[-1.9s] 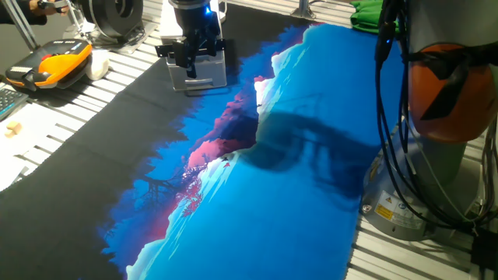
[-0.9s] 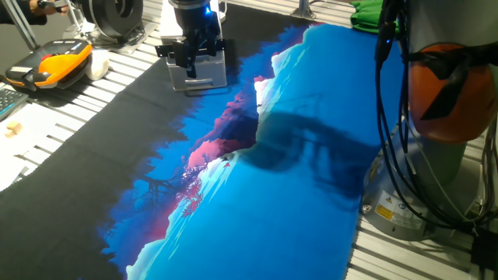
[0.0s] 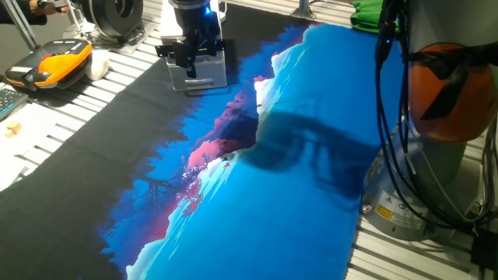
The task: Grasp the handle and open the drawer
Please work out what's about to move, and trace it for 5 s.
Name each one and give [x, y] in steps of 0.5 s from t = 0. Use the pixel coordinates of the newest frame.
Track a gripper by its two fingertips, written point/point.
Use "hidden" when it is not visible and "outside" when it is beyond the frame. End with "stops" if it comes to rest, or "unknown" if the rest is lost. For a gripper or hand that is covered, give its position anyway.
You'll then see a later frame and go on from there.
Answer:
gripper: [192, 75]/[211, 55] [192, 75]/[211, 55] [193, 75]/[211, 57] [197, 73]/[209, 64] [203, 70]/[203, 69] [203, 69]/[203, 69] [203, 69]/[203, 69] [203, 68]/[203, 68] [200, 63]/[200, 63] stops

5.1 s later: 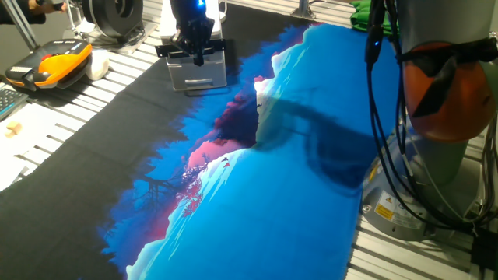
gripper: [198, 63]/[198, 63] [198, 63]/[198, 63] [197, 64]/[197, 64] [195, 63]/[195, 63] [190, 59]/[190, 59] [186, 56]/[186, 56] [182, 54]/[182, 54] [181, 54]/[181, 54] [181, 50]/[181, 50] stops

